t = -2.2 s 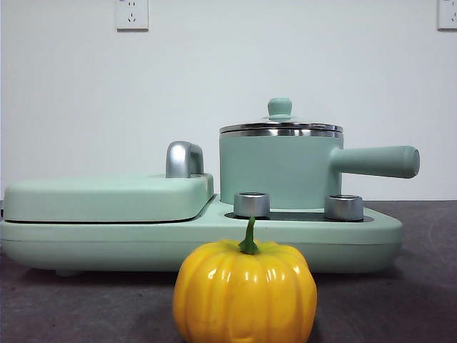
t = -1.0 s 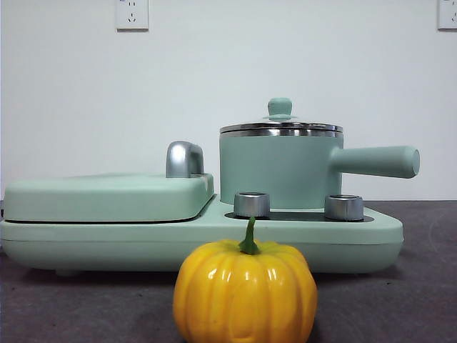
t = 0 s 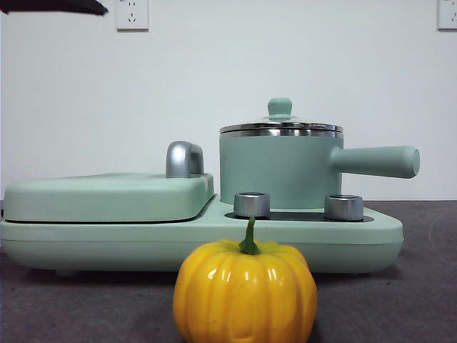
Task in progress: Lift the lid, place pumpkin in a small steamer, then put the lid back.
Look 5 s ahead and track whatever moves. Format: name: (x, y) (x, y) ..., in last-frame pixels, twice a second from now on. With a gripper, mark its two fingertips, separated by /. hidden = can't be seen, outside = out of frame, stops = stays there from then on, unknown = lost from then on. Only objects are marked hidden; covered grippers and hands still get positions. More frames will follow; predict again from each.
glass lid with green knob: (281, 120) (281, 120) (281, 120) (281, 120) (281, 120) (281, 120) (281, 120) (283, 112) (237, 87) (155, 54) (100, 59)
left gripper: (106, 11)/(132, 0) (157, 34)/(193, 0) (225, 53)/(270, 3) (247, 90)/(297, 74) (257, 106)/(305, 97) (262, 109)/(301, 102) (268, 112)/(297, 110) (273, 102)/(297, 102) (228, 74)/(251, 74) (146, 39)/(169, 40) (93, 46)/(116, 47)
right gripper: outside outside outside outside outside outside outside outside outside (281, 14)/(351, 86) (189, 209)/(295, 219)

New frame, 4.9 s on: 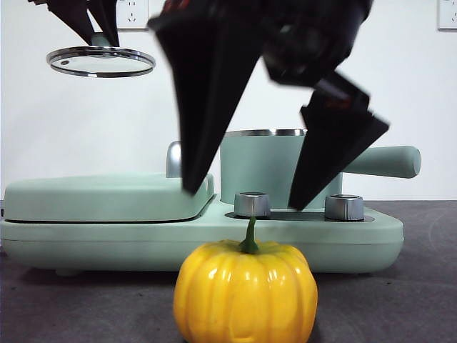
glass lid with green knob: (101, 59) (97, 59) (97, 59) (95, 60) (94, 61) (93, 62) (93, 62) (93, 62) (108, 60) (182, 47) (274, 38)
small yellow pumpkin: (245, 292) (245, 290) (248, 219) (264, 84) (289, 101) (278, 128) (273, 163) hidden hidden hidden hidden
left gripper: (94, 46)/(116, 47) (89, 46)/(113, 47) (89, 46)/(113, 47) (88, 47)/(112, 48) (86, 47)/(110, 48) (85, 48)/(109, 49) (85, 48)/(109, 49) (85, 48)/(109, 49) (100, 45)/(124, 45) (169, 26)/(194, 26) (257, 16)/(284, 15)
right gripper: (190, 192)/(295, 208) (181, 327)/(298, 299) (196, 247)/(297, 231) (229, 95)/(294, 115) (261, 113)/(315, 123) (249, 140)/(304, 148) (245, 178)/(301, 182) (247, 155)/(306, 159) (256, 66)/(311, 75) outside outside

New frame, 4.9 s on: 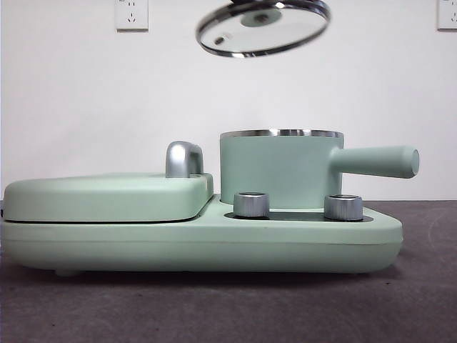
glass lid with green knob: (263, 26) (301, 67) (292, 112) (282, 118) stops
left gripper: (245, 0)/(271, 0) (288, 55)/(315, 51) (280, 101)/(306, 98) (273, 112)/(297, 111) (267, 116)/(304, 114) outside outside outside outside outside outside

